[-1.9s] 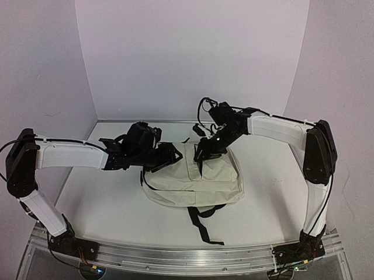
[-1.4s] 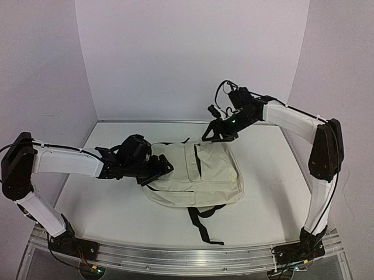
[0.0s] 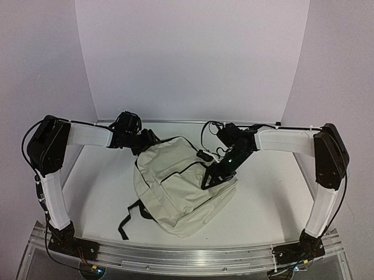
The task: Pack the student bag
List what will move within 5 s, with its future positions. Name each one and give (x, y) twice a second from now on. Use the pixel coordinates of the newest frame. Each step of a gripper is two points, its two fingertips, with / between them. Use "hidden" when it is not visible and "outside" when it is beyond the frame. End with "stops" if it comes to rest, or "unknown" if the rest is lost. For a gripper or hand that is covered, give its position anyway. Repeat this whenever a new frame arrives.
cream backpack: (180, 186) (180, 183) (179, 180) (179, 177) stops
robot's left gripper: (151, 149)/(160, 141) (136, 152)/(151, 142) (144, 182)/(154, 176) (155, 146)/(164, 140) (170, 132)/(181, 131) (195, 182)/(204, 185) (189, 179)/(199, 182) (190, 181)/(200, 184) (187, 177)/(191, 179) (187, 177)/(194, 180) (188, 177)/(188, 178)
robot's right gripper: (204, 187)/(211, 184) (213, 148)/(223, 147) (213, 174)/(220, 175) (201, 194)/(208, 193) (220, 167)/(226, 169) (213, 169)/(218, 172) (209, 172)/(214, 175) stops

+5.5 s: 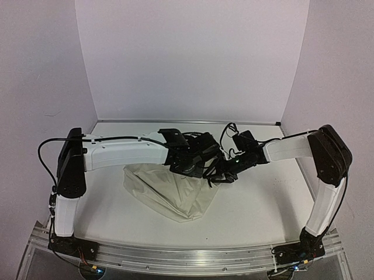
cream backpack: (176, 176) (175, 176) (172, 175) (176, 176) (180, 176) (183, 177) (184, 177) (184, 176) (183, 176) (185, 177) (183, 172)
robot's left gripper: (189, 169)/(189, 169) (187, 170)/(188, 170) (189, 171)/(189, 171) (180, 167)/(180, 167) (172, 161)/(172, 161) (157, 155)/(157, 155) (154, 157)/(154, 157) (148, 151)/(157, 150) (133, 168)/(156, 162) (136, 188)/(159, 180) (151, 148)/(166, 140)
robot's right gripper: (203, 177)/(211, 181) (199, 176)/(206, 181) (198, 177)/(200, 179) (200, 177)/(200, 177) (208, 174)/(208, 174) (219, 172)/(219, 172) (220, 171)/(220, 171) (212, 176)/(218, 179) (213, 125)/(225, 127) (211, 150)/(220, 152) (219, 180)/(228, 182)

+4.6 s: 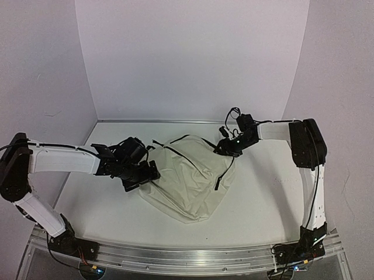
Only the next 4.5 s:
cream backpack: (186, 177) (183, 171) (181, 169) (188, 168) (188, 170) (186, 172) (186, 173) (188, 172) (188, 170) (188, 169)
robot's left gripper: (138, 184)/(159, 175) (153, 143)/(169, 136) (129, 163)/(149, 153) (138, 182)/(157, 173) (152, 155)/(169, 147) (141, 152)/(161, 146) (125, 152)/(145, 146) (142, 171)/(160, 164) (148, 152)/(165, 145) (112, 133)/(132, 127)
robot's right gripper: (213, 155)/(221, 156) (211, 188)/(220, 190) (219, 135)/(231, 136) (214, 159)/(222, 162) (212, 183)/(221, 187) (213, 174)/(224, 178) (232, 148)/(243, 152) (219, 167)/(231, 171) (216, 167)/(228, 172) (247, 134)/(260, 136)

